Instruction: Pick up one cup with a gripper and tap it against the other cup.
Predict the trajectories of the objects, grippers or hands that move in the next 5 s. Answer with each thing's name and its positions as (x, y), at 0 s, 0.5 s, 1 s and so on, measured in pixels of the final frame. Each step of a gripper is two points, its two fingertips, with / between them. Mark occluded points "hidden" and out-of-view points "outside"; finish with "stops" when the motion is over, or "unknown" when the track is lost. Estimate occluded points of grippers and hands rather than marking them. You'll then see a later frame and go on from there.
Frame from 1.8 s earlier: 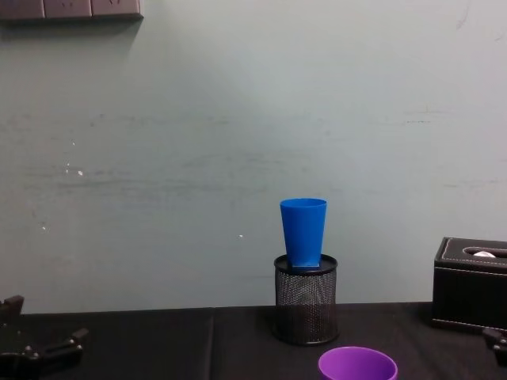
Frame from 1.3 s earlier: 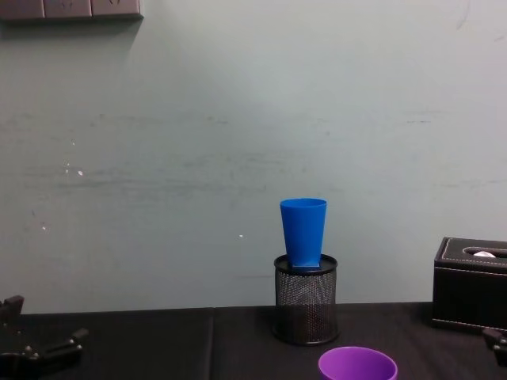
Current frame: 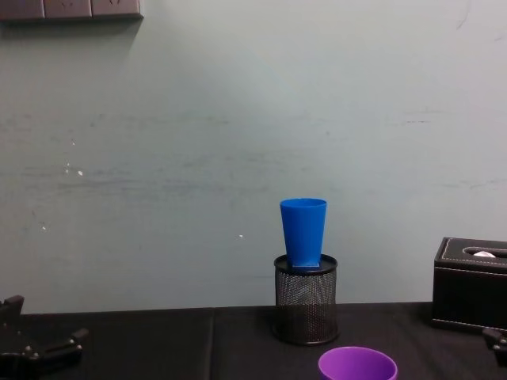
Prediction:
robot's right gripper: (489, 339)/outside (489, 339)/outside (489, 339)/outside (477, 326)/outside outside/(502, 358) outside/(441, 377) outside/(400, 370) outside/(373, 362) outside/(359, 359) outside/(357, 361) outside/(354, 362)

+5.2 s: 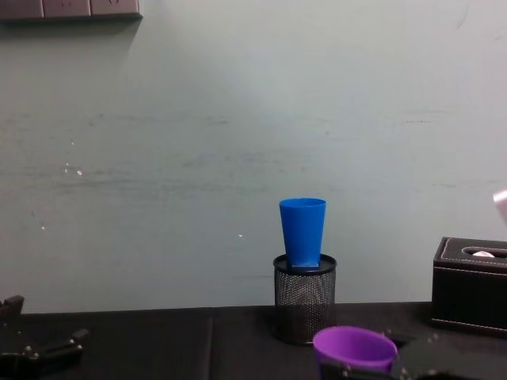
purple plastic cup: (353, 378) (336, 299) (331, 262) (330, 248) stops
robot's right gripper: (322, 372)/(352, 344) (304, 278)/(334, 258) (299, 241)/(330, 223) (297, 227)/(327, 209) stops

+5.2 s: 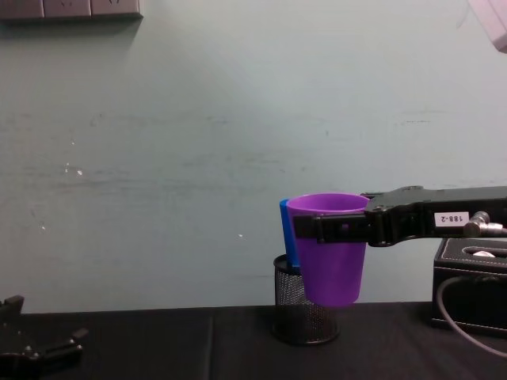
purple plastic cup: (330, 249) (334, 236) (328, 224) (315, 211) (310, 204) (311, 201) (311, 198) (312, 195) (311, 192) stops
robot's right gripper: (297, 228)/(328, 210) (304, 221)/(335, 207) (292, 199)/(325, 188) (287, 188)/(321, 181) (283, 184)/(318, 178) (287, 179)/(321, 174) (286, 178)/(320, 173) (289, 176)/(323, 171) (287, 173)/(321, 168) stops

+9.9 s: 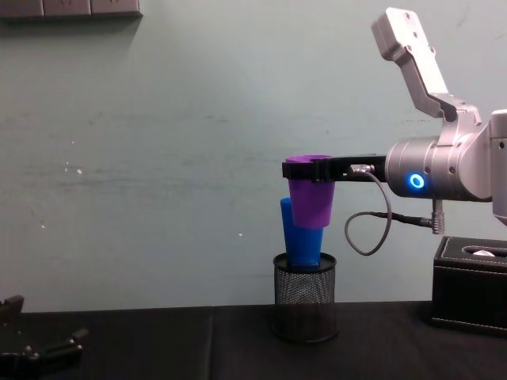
purple plastic cup: (311, 190) (312, 193) (318, 195) (324, 193) (330, 194) (338, 203) (343, 215) (343, 224) stops
robot's right gripper: (286, 171)/(321, 166) (288, 173)/(322, 168) (296, 172)/(330, 170) (297, 170)/(330, 166) (302, 169)/(334, 163) (309, 178)/(341, 173) (313, 189)/(344, 182) (313, 201)/(343, 193) stops

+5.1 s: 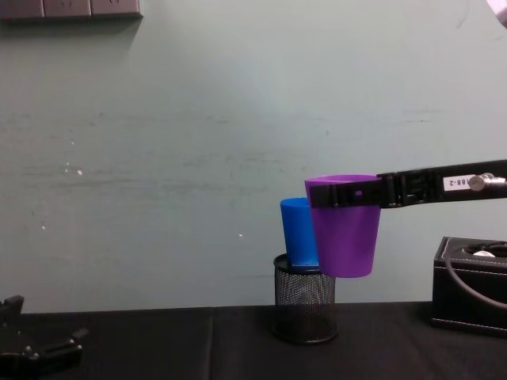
purple plastic cup: (345, 225) (345, 225) (345, 225) (345, 225) (345, 225) (351, 245) (362, 278) (370, 329) (373, 371) (371, 378) (371, 378)
robot's right gripper: (314, 199)/(344, 191) (314, 199)/(344, 191) (314, 199)/(344, 191) (314, 199)/(344, 191) (314, 199)/(344, 191) (314, 199)/(344, 191) (323, 235)/(351, 223) (346, 321)/(371, 299) (341, 366)/(366, 339) (342, 378)/(367, 352) outside/(366, 360)

